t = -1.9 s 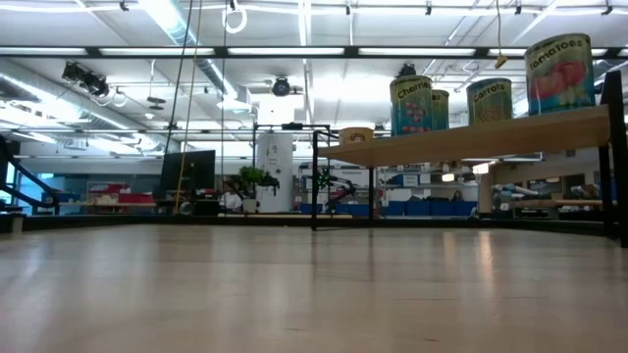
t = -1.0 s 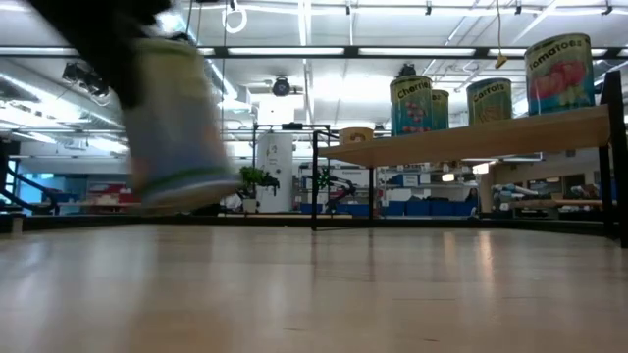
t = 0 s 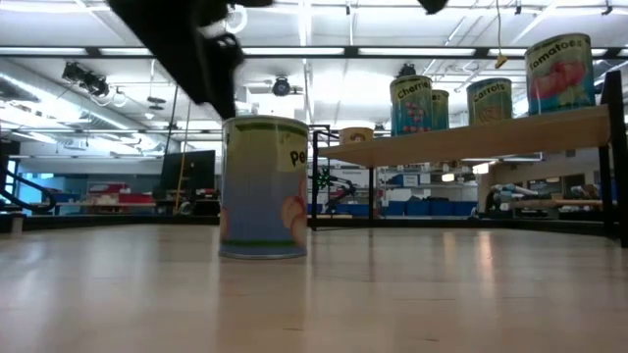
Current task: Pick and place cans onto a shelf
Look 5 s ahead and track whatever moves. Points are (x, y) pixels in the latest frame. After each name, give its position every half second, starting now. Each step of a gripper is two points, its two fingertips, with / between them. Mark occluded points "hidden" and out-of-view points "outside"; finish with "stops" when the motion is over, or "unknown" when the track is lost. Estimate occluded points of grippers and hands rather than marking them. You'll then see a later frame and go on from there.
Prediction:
peaches can: (264, 187) (293, 187) (323, 187) (341, 173) (352, 149) (363, 126) (403, 102) (443, 79) (475, 63) (474, 77) (474, 90)
robot's left gripper: (236, 127)/(209, 107) (222, 177)/(217, 177) (247, 163)/(242, 157) (237, 169)/(232, 165) (239, 169)/(235, 163) (229, 151)/(220, 138) (257, 125)/(262, 99) (289, 94)/(304, 54) (296, 86)/(313, 47) stops
robot's right gripper: outside outside/(295, 37) (324, 51)/(323, 100) (327, 110)/(317, 142) (330, 127)/(309, 150) (358, 83)/(327, 114) outside/(401, 10) outside/(454, 10) (482, 42)/(456, 59) (481, 64)/(457, 80) (475, 69)/(453, 82)

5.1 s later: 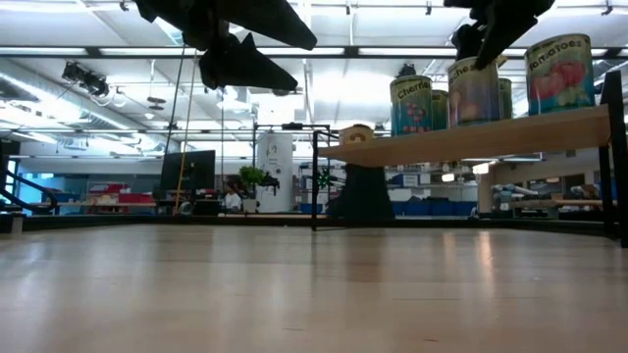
robot's left gripper: (296, 86)/(314, 47) (299, 88)/(319, 52) (300, 90)/(320, 55) (300, 89)/(320, 54) (304, 78)/(322, 42) (282, 33)/(283, 3) (247, 38)/(247, 37) (196, 65)/(196, 65) (187, 77)/(187, 77) (186, 74)/(186, 74) (188, 85)/(188, 85)
robot's right gripper: (476, 69)/(453, 82) (482, 65)/(460, 77) (489, 55)/(464, 70) (488, 73)/(465, 83) (480, 48)/(459, 63) outside outside outside outside outside outside

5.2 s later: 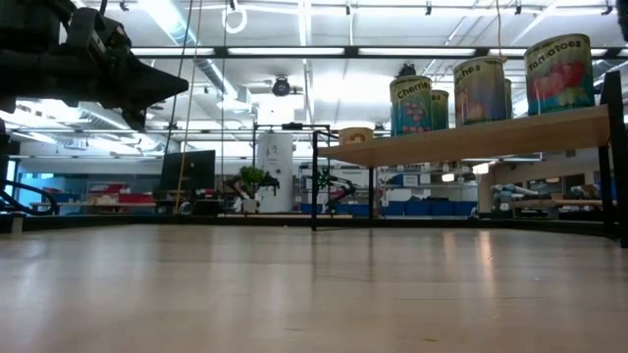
robot's left gripper: (188, 86)/(188, 85) (188, 86)/(187, 85) (188, 86)/(187, 85) (187, 85)/(187, 84) (186, 92)/(186, 91) (179, 102)/(179, 102) (163, 76)/(163, 76) (147, 61)/(147, 61) stops

